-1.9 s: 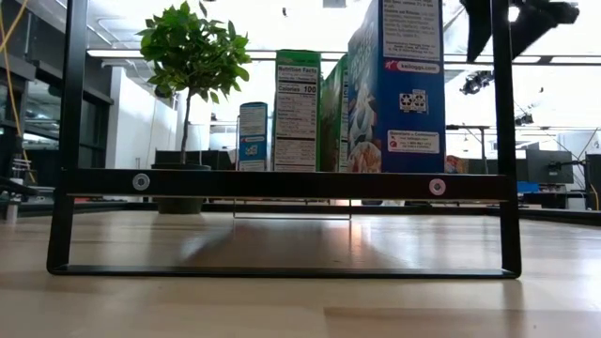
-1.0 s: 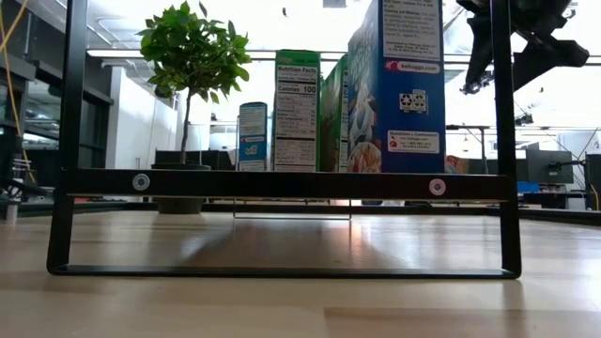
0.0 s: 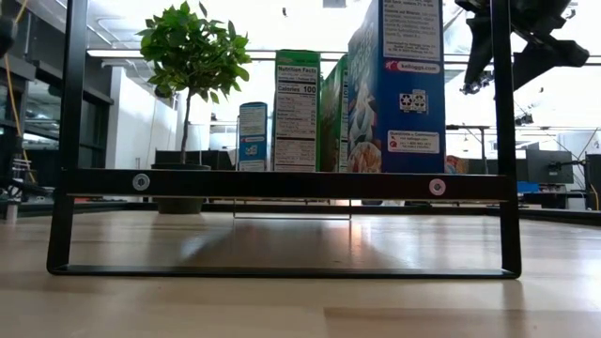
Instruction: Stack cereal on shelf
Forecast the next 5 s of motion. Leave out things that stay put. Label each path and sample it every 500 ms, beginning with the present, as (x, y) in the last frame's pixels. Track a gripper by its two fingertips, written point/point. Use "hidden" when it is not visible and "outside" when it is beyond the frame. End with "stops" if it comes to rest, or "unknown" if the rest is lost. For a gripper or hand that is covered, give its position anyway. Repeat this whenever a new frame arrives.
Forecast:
blue cereal box: hidden hidden (13, 38) (173, 43) (200, 75) (214, 79) (221, 82) (220, 82) (221, 83) (224, 85) (227, 87)
robot's left gripper: outside outside outside (180, 5)/(134, 3) (210, 60)/(164, 64) (231, 53)/(165, 60) outside (167, 10)/(162, 6) (153, 85)/(153, 85) (197, 95)/(197, 95) (170, 84)/(170, 84)

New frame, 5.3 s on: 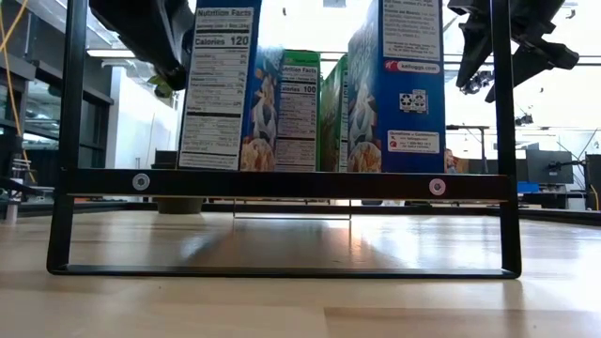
robot's left gripper: (169, 66)/(169, 66) (181, 31)/(181, 31) (168, 58)/(168, 58) (177, 42)/(177, 42) (178, 13)/(178, 13) (152, 32)/(152, 32) (150, 61)/(150, 61) (150, 65)/(150, 65) (147, 71)/(147, 71) stops
robot's right gripper: (458, 88)/(485, 102) (458, 88)/(485, 102) (458, 88)/(485, 102) (461, 88)/(486, 102) (441, 69)/(460, 88) (455, 75)/(456, 76) (463, 69)/(463, 69) (488, 28)/(488, 28) (466, 60)/(466, 60) (468, 82)/(468, 82) (467, 83)/(467, 83)

